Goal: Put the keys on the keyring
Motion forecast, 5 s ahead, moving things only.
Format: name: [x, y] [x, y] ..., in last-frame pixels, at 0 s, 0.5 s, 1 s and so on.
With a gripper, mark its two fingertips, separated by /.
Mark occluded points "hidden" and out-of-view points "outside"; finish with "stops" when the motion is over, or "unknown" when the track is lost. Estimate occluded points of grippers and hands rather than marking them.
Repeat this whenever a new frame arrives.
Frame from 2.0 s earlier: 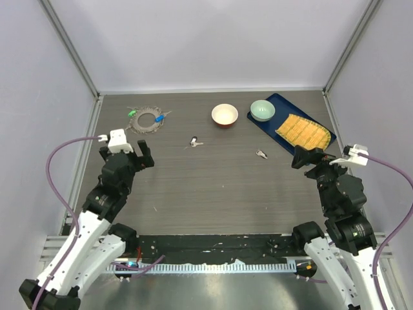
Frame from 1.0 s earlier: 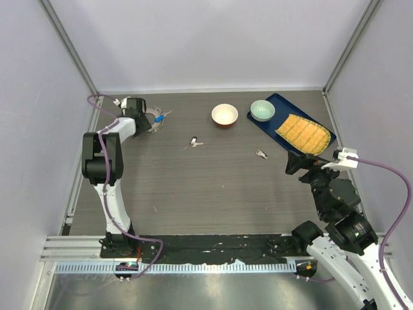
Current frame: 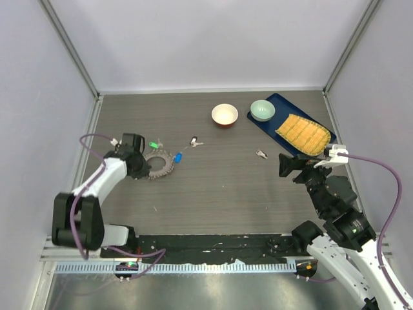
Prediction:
large metal keyring with tagged keys: [157, 164] [191, 192] [217, 196] [222, 193] [220, 192] [220, 192] [220, 192] [220, 192] [221, 192] [218, 194] [206, 200]
robot's left gripper: [147, 174]/[147, 174] [179, 206]/[179, 206] [212, 200]/[212, 200] [192, 190]/[202, 194] [161, 165]/[181, 166] [158, 168]/[178, 170] [157, 168]/[177, 170] [158, 169]/[177, 171] [158, 169]/[178, 171] [159, 170]/[178, 172] [158, 166]/[177, 168]
robot's right gripper: [280, 154]/[305, 155] [267, 159]/[290, 157] [251, 166]/[272, 161] [235, 174]/[253, 168] [216, 193]/[228, 181] [223, 179]/[230, 173] [231, 178]/[236, 176] [234, 180]/[238, 179] [234, 180]/[237, 180] [237, 182]/[238, 182] [216, 179]/[216, 179]

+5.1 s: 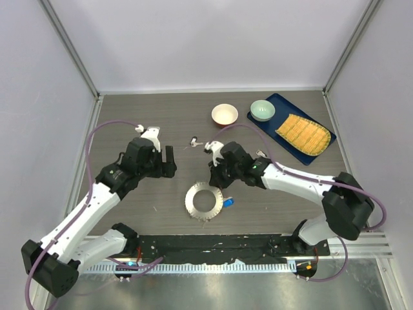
large metal keyring with tagged keys: [204, 201] [211, 204] [211, 203] [211, 203] [211, 203] [212, 201] [216, 188] [218, 183] [214, 195] [212, 204] [214, 200]
robot's left gripper: [156, 165]/[175, 167] [153, 164]/[173, 165] [153, 164]/[173, 165] [153, 165]/[173, 166] [153, 165]/[173, 166] [160, 166]/[179, 168] [178, 155]/[193, 167] [199, 157]/[206, 172] [205, 179]/[211, 195] [212, 182]/[213, 188] [213, 187]/[214, 191]
robot's right gripper: [212, 183]/[212, 183] [218, 187]/[221, 185] [220, 178]/[226, 176] [219, 182]/[224, 181] [220, 187]/[223, 187] [223, 184]/[223, 184] [219, 158]/[219, 157] [218, 171]/[218, 171] [215, 188]/[215, 188] stops

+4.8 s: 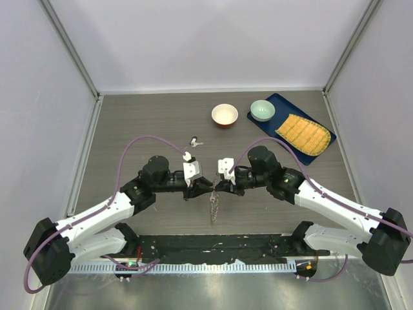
large metal keyring with tagged keys: [214, 201] [215, 199] [213, 196] [206, 194] [198, 195] [189, 193] [186, 191] [186, 190] [188, 192] [190, 196] [194, 196]
silver key with black fob: hidden hidden hidden hidden hidden hidden hidden [261, 154] [261, 154] [241, 146] [228, 162]
robot's left gripper: [213, 185]/[213, 189] [214, 188]/[214, 190] [212, 187]/[212, 187] [205, 185]/[205, 185] [198, 187]/[198, 187] [187, 185]/[187, 185] [183, 181]/[183, 182] [183, 181]/[183, 181] [183, 182]/[184, 182] [185, 185]/[185, 185] [191, 187]/[191, 187]
robot's right gripper: [215, 188]/[215, 188] [215, 188]/[215, 188] [215, 188]/[218, 173] [224, 163]/[242, 148] [234, 156]/[254, 146] [251, 152]/[265, 150] [260, 151]/[266, 150] [257, 147]/[261, 146] [258, 149]/[259, 149] [245, 141]/[246, 141] [229, 154]/[229, 154]

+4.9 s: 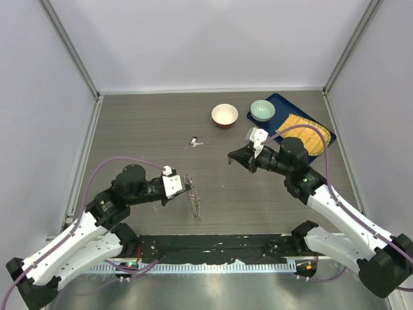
large metal keyring with tagged keys: [193, 196] [205, 192] [208, 195] [208, 195] stops
silver key with black fob: [230, 160] [219, 176] [218, 185] [215, 186] stops
robot's left gripper: [191, 187]/[191, 188] [202, 182]/[202, 182] [206, 184]/[206, 184] [207, 185]/[207, 185] [208, 186]/[208, 186] stops
robot's right gripper: [229, 154]/[229, 154] [221, 173]/[221, 172] [218, 180]/[218, 180] [215, 183]/[215, 183] stops

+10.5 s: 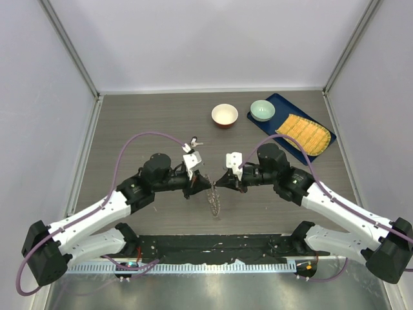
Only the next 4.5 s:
large metal keyring with tagged keys: [213, 196] [211, 195] [210, 194] [211, 194] [211, 193] [208, 190] [208, 187] [209, 195] [210, 199] [212, 201]
robot's left gripper: [211, 186]/[211, 186] [209, 185]/[209, 185] [209, 184]/[209, 184] [209, 183]/[209, 183] [210, 182]/[210, 182] [206, 176]/[206, 176] [205, 175]/[205, 175] [197, 172]/[199, 175] [203, 173]/[206, 180] [211, 184]/[212, 193]

